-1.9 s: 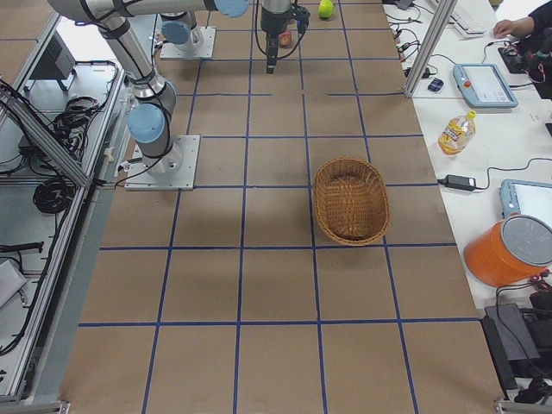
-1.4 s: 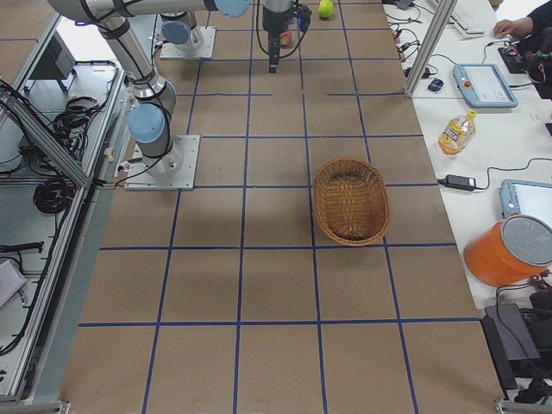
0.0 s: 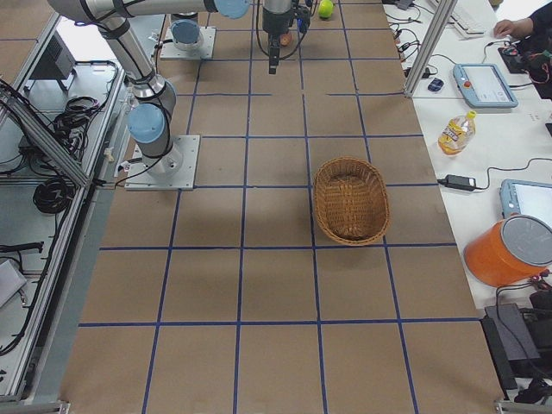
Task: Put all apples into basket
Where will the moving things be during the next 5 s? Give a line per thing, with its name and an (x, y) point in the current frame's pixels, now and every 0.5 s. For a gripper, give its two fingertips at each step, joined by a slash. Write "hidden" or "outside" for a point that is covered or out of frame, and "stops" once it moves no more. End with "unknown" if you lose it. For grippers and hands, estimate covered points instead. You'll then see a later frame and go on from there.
red apple: (285, 38) (285, 38) (285, 38) (288, 45) (294, 62) (300, 82) (303, 87) stops
robot's left gripper: (283, 23)/(286, 32) (283, 26)/(285, 36) (283, 31)/(285, 39) (288, 39)/(292, 45) (296, 66)/(298, 73) (301, 76)/(303, 83) (309, 46)/(310, 56) outside/(305, 8) outside outside/(289, 5) (286, 5)/(286, 12)
robot's right gripper: (272, 57)/(272, 73) (273, 57)/(273, 74) (273, 57)/(273, 74) (273, 57)/(273, 74) (274, 57)/(274, 74) (276, 59)/(276, 76) (285, 69)/(285, 85) (301, 75)/(301, 92) (309, 73)/(310, 90) stops

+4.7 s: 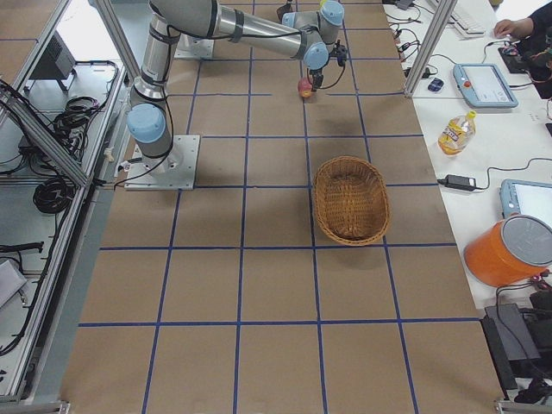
red apple: (304, 88) (304, 88) (304, 88) (304, 88) (313, 90) (322, 91) (330, 112) (337, 150) (344, 187) (341, 194) (338, 199)
dark purple apple: (285, 13) (286, 11) (287, 9) (289, 8) (289, 15) (289, 22) (292, 38) (298, 63) (304, 86) (305, 89) (306, 91)
robot's left gripper: (289, 0)/(288, 8) (284, 9)/(283, 15) (282, 11)/(282, 17) (286, 7)/(286, 13) (289, 15)/(289, 21) (283, 27)/(285, 33) (287, 51)/(289, 59) (294, 71)/(297, 79) (299, 79)/(302, 87) (309, 57)/(311, 66) (313, 16)/(312, 25)
robot's right gripper: (311, 75)/(313, 90) (310, 74)/(311, 90) (309, 74)/(310, 91) (308, 76)/(309, 92) (307, 80)/(309, 93) (316, 80)/(317, 91) (344, 104)/(343, 118) (353, 144)/(354, 159) (348, 181)/(348, 196) (344, 188)/(343, 204) (344, 185)/(342, 205)

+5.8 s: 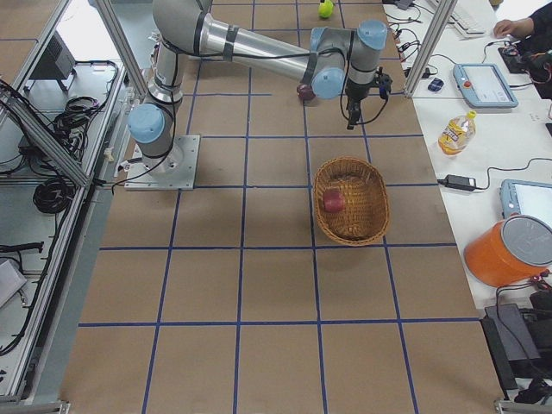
dark purple apple: (306, 91) (306, 91) (306, 91) (306, 91) (306, 92) (305, 93) (312, 111) (326, 145) (340, 179) (347, 203) (349, 214)
green apple: (325, 9) (325, 9) (325, 9) (326, 8) (327, 7) (329, 6) (327, 19) (321, 47) (315, 75) (312, 88) (313, 88)
robot's left gripper: outside/(323, 2) outside/(322, 4) outside/(322, 7) (327, 1)/(324, 9) (326, 4)/(323, 12) outside/(326, 6) (327, 14)/(327, 21) (323, 45)/(324, 53) (313, 73)/(315, 83) (315, 73)/(318, 84) (323, 28)/(325, 38)
robot's right gripper: (349, 110)/(350, 128) (332, 76)/(334, 92) (323, 74)/(326, 90) (314, 79)/(318, 95) (308, 80)/(312, 96) (304, 87)/(307, 101) (310, 85)/(312, 98) (333, 115)/(331, 131) (345, 164)/(343, 183) (351, 201)/(349, 220) (350, 206)/(347, 228)

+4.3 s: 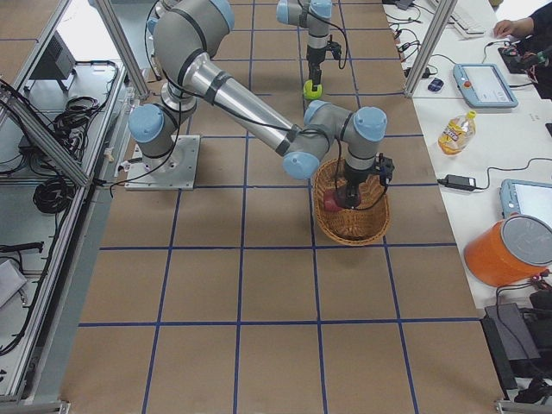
dark purple apple: (347, 197) (348, 209) (350, 220) (350, 226) stops
green apple: (312, 89) (313, 88) (313, 87) (313, 87) (313, 87) (313, 87) (313, 87) (313, 87) (317, 88) (329, 93) (341, 101)
robot's left gripper: (312, 78)/(315, 89) (321, 56)/(325, 66) outside/(317, 8) outside outside stops
robot's right gripper: (349, 188)/(347, 207) (351, 206)/(348, 226) (351, 200)/(348, 222) (350, 143)/(349, 164) (338, 85)/(335, 103) (327, 70)/(324, 88) (319, 74)/(317, 90) (315, 76)/(313, 91) (316, 79)/(313, 94) (320, 81)/(317, 94) (346, 94)/(342, 108)

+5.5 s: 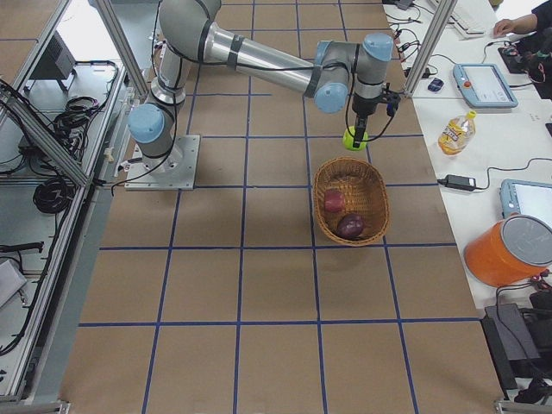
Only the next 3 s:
green apple: (354, 139) (349, 166) (344, 176) (339, 176) stops
robot's right gripper: (359, 132)/(356, 148) (355, 160)/(352, 176) (352, 156)/(348, 173) (330, 116)/(325, 135) (303, 75)/(295, 93) (286, 63)/(279, 79) (281, 59)/(275, 75)

